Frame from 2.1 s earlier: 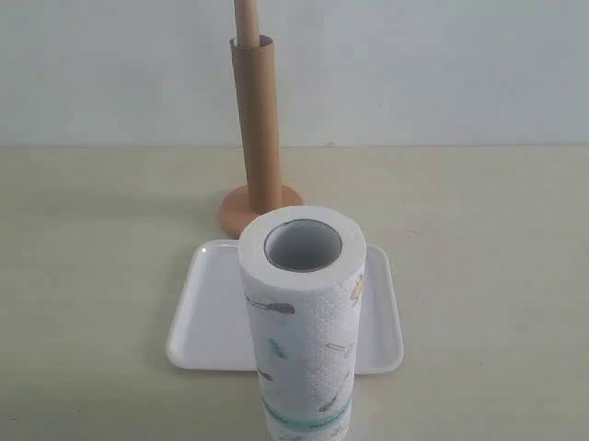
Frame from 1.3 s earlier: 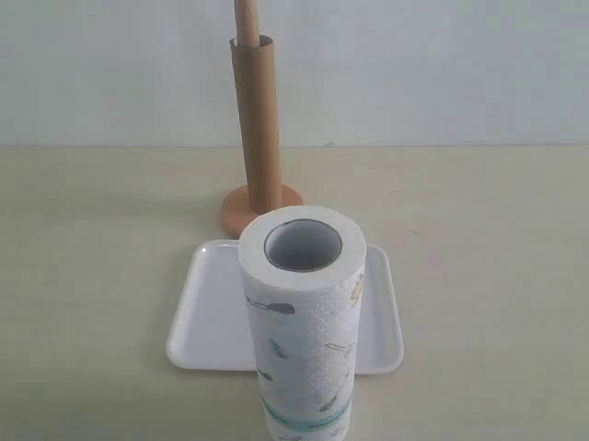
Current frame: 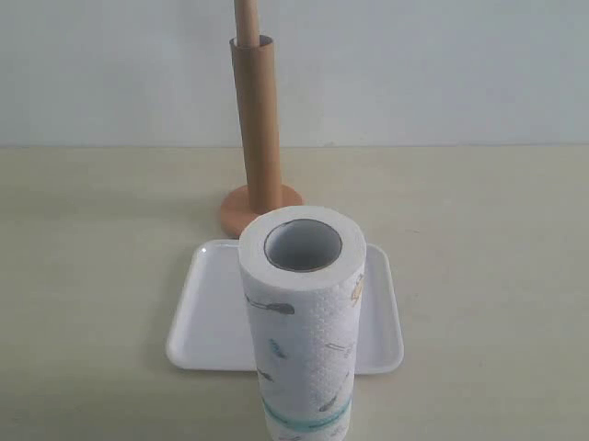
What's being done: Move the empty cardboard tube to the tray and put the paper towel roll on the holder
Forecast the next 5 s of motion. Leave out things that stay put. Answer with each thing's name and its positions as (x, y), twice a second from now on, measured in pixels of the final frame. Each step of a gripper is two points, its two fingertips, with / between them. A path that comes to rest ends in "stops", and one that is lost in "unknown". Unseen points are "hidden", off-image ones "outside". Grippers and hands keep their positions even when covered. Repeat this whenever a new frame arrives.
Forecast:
brown cardboard tube: (259, 126) (259, 126) (259, 126) (259, 126) (259, 126) (259, 126) (257, 128) (245, 47) hidden hidden hidden
robot's left gripper: outside (86, 110)/(89, 111) (183, 142)/(184, 143) (225, 125)/(266, 153) (239, 120)/(281, 144) (262, 121)/(304, 143) (268, 126)/(293, 138) (251, 23)/(282, 35) outside outside outside

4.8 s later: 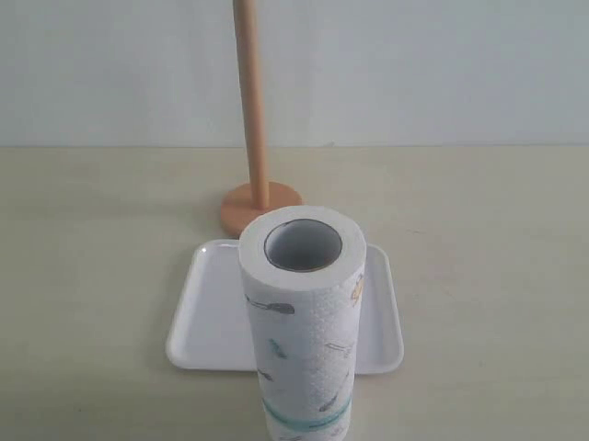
brown cardboard tube: hidden (66, 11) (3, 129) (24, 170) (117, 194) (200, 223) (255, 230) (276, 231) (277, 244) (273, 250) (290, 288)
robot's left gripper: outside outside outside/(40, 124) outside/(4, 266) (135, 191)/(147, 234) (218, 230)/(216, 272) (264, 242)/(265, 282) (287, 240)/(290, 278) (287, 250)/(290, 287) (284, 255)/(288, 292) (279, 266)/(286, 316)

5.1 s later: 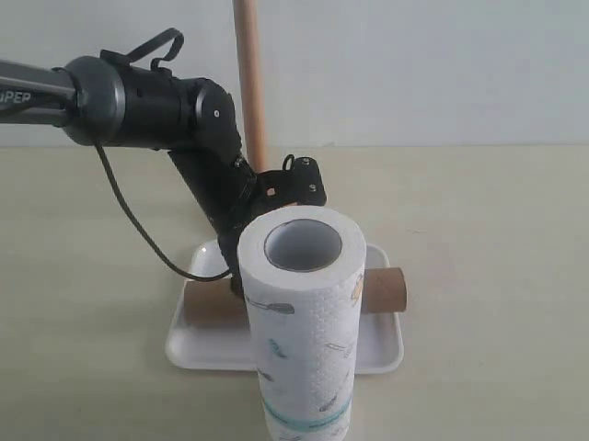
robot's left gripper: (279, 268)/(285, 317) (273, 226)/(279, 275) (216, 213)/(217, 217) (62, 248)/(64, 252) outside outside outside outside outside stops

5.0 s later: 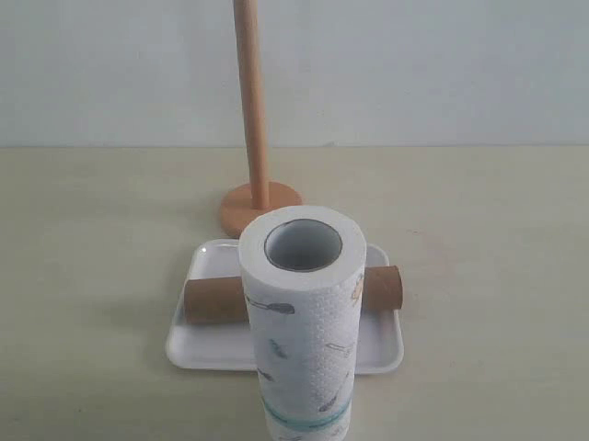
robot's right gripper: outside outside outside (583, 204)/(586, 202) (532, 231)/(534, 230) (448, 332)/(454, 322) (418, 382)/(466, 304) (417, 389)/(464, 307) (424, 354)/(482, 301) (423, 369)/(488, 295) (411, 417)/(467, 295)

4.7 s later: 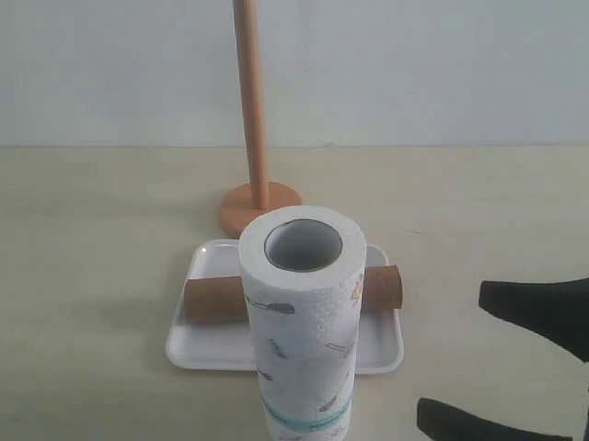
printed white paper towel roll: (304, 329) (304, 329) (304, 329) (304, 329) (304, 329) (305, 327) (304, 327) (321, 302) (396, 154) (343, 87) (289, 21)
robot's right gripper: (416, 403)/(477, 298) (406, 416)/(459, 299) (390, 413)/(428, 306) (342, 431)/(379, 302) (273, 387)/(325, 287) (244, 368)/(293, 283) (252, 346)/(292, 284) (239, 353)/(275, 277) (360, 126)/(435, 87) outside outside

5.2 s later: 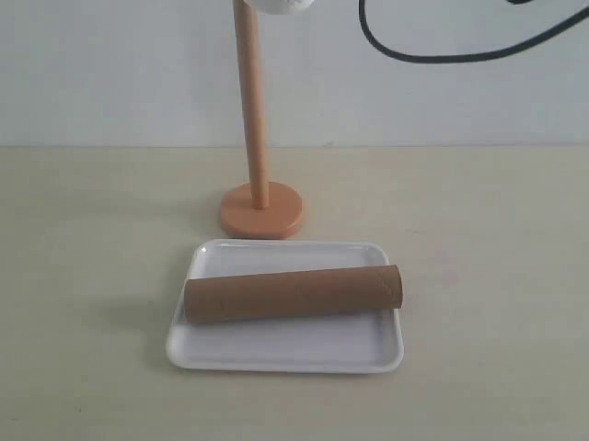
printed white paper towel roll: (279, 3) (269, 4) (260, 1) (247, 8) (247, 12) (245, 18) (242, 25) (256, 30) (244, 38) (244, 64) (249, 83)
robot's right gripper: outside outside outside outside outside outside outside outside outside (204, 26)/(266, 16) (216, 62)/(276, 54)

